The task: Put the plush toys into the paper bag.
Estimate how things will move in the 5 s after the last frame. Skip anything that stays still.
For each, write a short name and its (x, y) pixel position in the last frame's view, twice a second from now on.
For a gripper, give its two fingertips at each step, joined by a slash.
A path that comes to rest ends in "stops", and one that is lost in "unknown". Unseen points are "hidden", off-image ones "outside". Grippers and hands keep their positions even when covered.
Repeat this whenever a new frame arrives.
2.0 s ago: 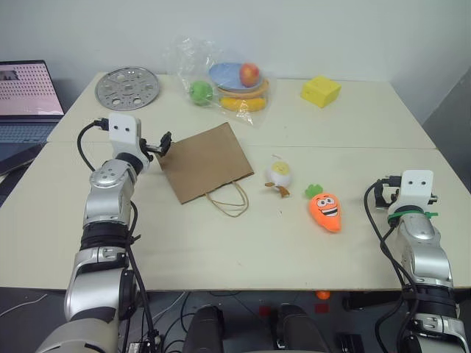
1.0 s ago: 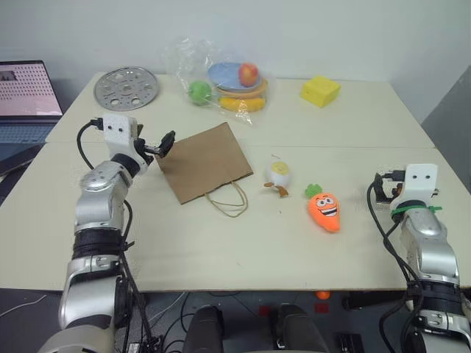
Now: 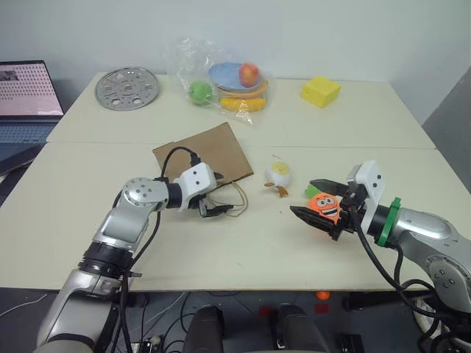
brown paper bag: (205, 163) (205, 162) (205, 159) (206, 156) (204, 160) (203, 153) (204, 154) (206, 156) stops
left gripper: (224, 176)/(234, 207) (225, 179)/(232, 194) (225, 166)/(227, 169) (221, 135)/(222, 138) (223, 123)/(223, 126) (212, 85)/(214, 88) (213, 100)/(215, 103) (214, 114)/(215, 117) (217, 122)/(218, 124) (218, 127)/(220, 130) (219, 131)/(221, 134)
right gripper: (290, 207)/(309, 182) (291, 207)/(313, 183) (279, 187)/(296, 168) (244, 157)/(252, 148) (218, 172)/(225, 164) (219, 183)/(227, 175) (220, 178)/(227, 171) (221, 172)/(227, 166) (243, 177)/(254, 171) (283, 203)/(304, 193) (313, 225)/(341, 213)

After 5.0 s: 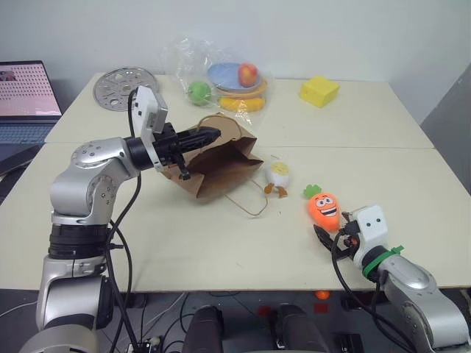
orange carrot plush toy: (324, 210) (286, 189) (248, 169) (220, 164) (215, 169) (219, 165) (205, 169) (208, 169) stops
white and yellow egg plush toy: (279, 177) (279, 177) (279, 177) (279, 177) (279, 177) (279, 177) (280, 177) (279, 172) (251, 163) (223, 154) (225, 158)
left gripper: (219, 131)/(221, 134) (224, 130)/(225, 133) (229, 128)/(230, 131) (235, 128)/(236, 131) (236, 130)/(237, 133) (226, 134)/(227, 136) (214, 132)/(215, 135) (215, 132)/(216, 135) (219, 134)/(220, 137) (223, 135)/(224, 138) (225, 135)/(226, 138)
right gripper: (313, 225)/(341, 213) (285, 204)/(303, 194) (256, 183)/(265, 176) (221, 170)/(229, 162) (211, 172)/(231, 152) (241, 168)/(266, 150) (267, 184)/(289, 174) (279, 179)/(286, 174) (251, 169)/(259, 164) (224, 160)/(231, 154) (222, 169)/(236, 159)

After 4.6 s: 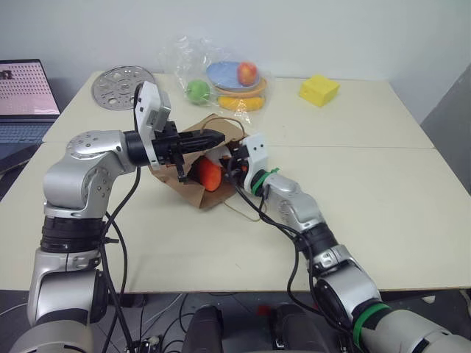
brown paper bag: (205, 161) (206, 161) (206, 161) (207, 159) (209, 158) (221, 152) (241, 158) (249, 160) (253, 160) stops
white and yellow egg plush toy: (219, 155) (227, 159) (234, 162) (236, 160) (237, 158) hidden hidden hidden (264, 150) stops
left gripper: (224, 135)/(225, 138) (225, 135)/(226, 138) (225, 135)/(226, 138) (226, 133)/(227, 136) (227, 131)/(229, 134) (235, 115)/(237, 118) (249, 109)/(251, 112) (227, 116)/(237, 128) (198, 137)/(220, 160) (213, 150)/(236, 168) (221, 149)/(236, 160)
right gripper: (220, 160)/(227, 155) (223, 172)/(238, 160) (229, 186)/(251, 168) (240, 187)/(254, 176) (251, 189)/(256, 184) (255, 154)/(259, 150) (252, 124)/(255, 119) (250, 139)/(263, 118) (261, 151)/(282, 121) (265, 195)/(283, 165) (262, 192)/(281, 158)

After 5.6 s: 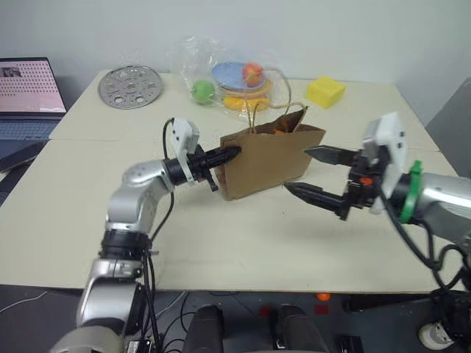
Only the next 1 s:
brown paper bag: (268, 154) (285, 178) (286, 184)
white and yellow egg plush toy: (275, 146) hidden (297, 182)
left gripper: (236, 146)/(241, 149) (253, 168)/(256, 172) (217, 152)/(225, 173)
right gripper: (284, 184)/(304, 151) (291, 196)/(308, 160) (327, 202)/(349, 174)

